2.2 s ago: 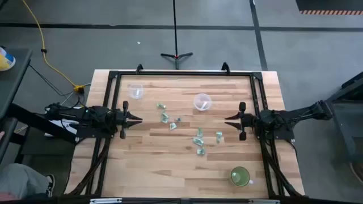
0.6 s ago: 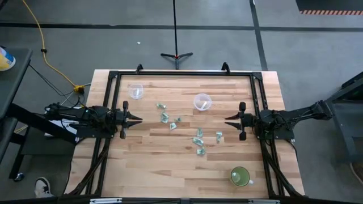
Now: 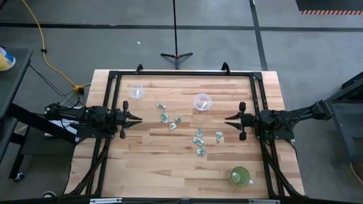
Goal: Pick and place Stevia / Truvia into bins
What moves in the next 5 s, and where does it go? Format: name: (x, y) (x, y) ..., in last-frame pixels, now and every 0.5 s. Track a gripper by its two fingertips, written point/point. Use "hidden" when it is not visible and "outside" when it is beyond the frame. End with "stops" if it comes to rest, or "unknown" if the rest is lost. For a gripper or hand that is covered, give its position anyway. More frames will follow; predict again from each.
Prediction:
green sweetener packet: (219, 136) (219, 136) (219, 136) (219, 136) (219, 136) (219, 136) (219, 136) (219, 136) (210, 125) (204, 114) (204, 110)
robot's right gripper: (225, 122)/(225, 119) (225, 122)/(225, 119) (225, 119)/(225, 117) (228, 106)/(229, 103) (217, 114)/(219, 105) (216, 130)/(217, 123) (219, 139)/(219, 132) (218, 138)/(218, 132) (208, 131)/(208, 131) (204, 105)/(204, 104) (204, 102)/(205, 100)

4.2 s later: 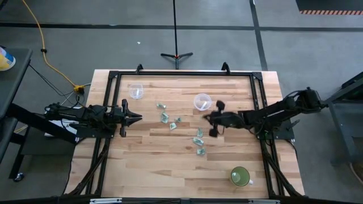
green sweetener packet: (204, 117) (204, 113) (204, 108) (204, 105) (204, 105) (204, 105) (204, 105) (204, 105) hidden (204, 105) hidden
green sweetener packet: (200, 133) (200, 133) (200, 133) (200, 133) (200, 133) (199, 132) (197, 127) (195, 122) (200, 108) (202, 104) (201, 105)
robot's right gripper: (203, 116)/(203, 115) (204, 103)/(205, 103) (203, 102)/(205, 98) (201, 130)/(200, 123) (200, 132)/(199, 125) (200, 132)/(199, 126) (200, 130)/(200, 126) (196, 127)/(196, 126) (199, 104)/(199, 104) (200, 99)/(200, 99) (194, 112)/(195, 105)

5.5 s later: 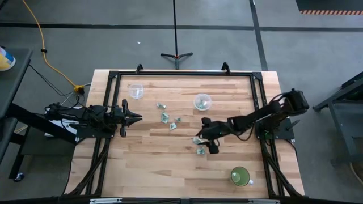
green sweetener packet: (198, 141) (198, 141) (197, 142) (200, 127) (202, 112) (203, 103) stops
green sweetener packet: (201, 151) (201, 151) (201, 151) (201, 151) (201, 151) (201, 151) (201, 151) (201, 151) (201, 151) (198, 136) (196, 120)
robot's right gripper: (198, 143)/(196, 136) (199, 145)/(198, 137) (199, 143)/(198, 137) (195, 139)/(195, 138) (202, 109)/(202, 109) (206, 101)/(206, 99) (197, 131)/(196, 125) (203, 150)/(201, 141) (203, 156)/(201, 147) (202, 153)/(201, 147) (195, 127)/(195, 127)

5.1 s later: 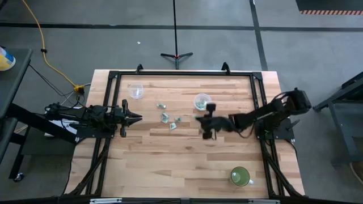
green sweetener packet: (196, 117) (198, 112) (201, 106) stops
robot's left gripper: (142, 116)/(142, 119) (142, 116)/(142, 119) (142, 116)/(142, 119) (142, 116)/(142, 119) (142, 115)/(142, 119) (148, 108)/(149, 120) (170, 115)/(172, 125) (170, 125)/(174, 130) (167, 124)/(173, 128) (169, 122)/(175, 126) (170, 125)/(176, 129)
robot's right gripper: (196, 118)/(196, 118) (200, 104)/(200, 102) (207, 110)/(208, 104) (224, 113)/(224, 109) stops

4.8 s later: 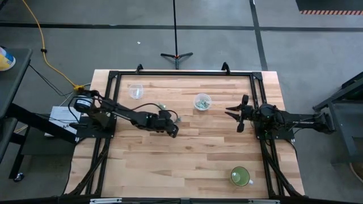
robot's left gripper: (170, 124)/(176, 128) (171, 127)/(175, 130) (174, 123)/(174, 124) (152, 100)/(153, 100) (138, 88)/(139, 88) (138, 87)/(138, 88) (135, 88)/(137, 89) (136, 87)/(140, 90) (166, 101)/(167, 106) (164, 103)/(165, 107) (164, 104)/(164, 109)

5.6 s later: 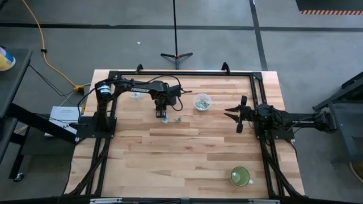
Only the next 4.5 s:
robot's left gripper: (162, 104)/(162, 109) (157, 105)/(157, 106) (148, 94)/(148, 95) (141, 90)/(141, 91) (137, 89)/(138, 92) (143, 88)/(146, 95) (172, 111)/(171, 116) (171, 111)/(169, 121) (166, 110)/(165, 119) (167, 111)/(166, 118)

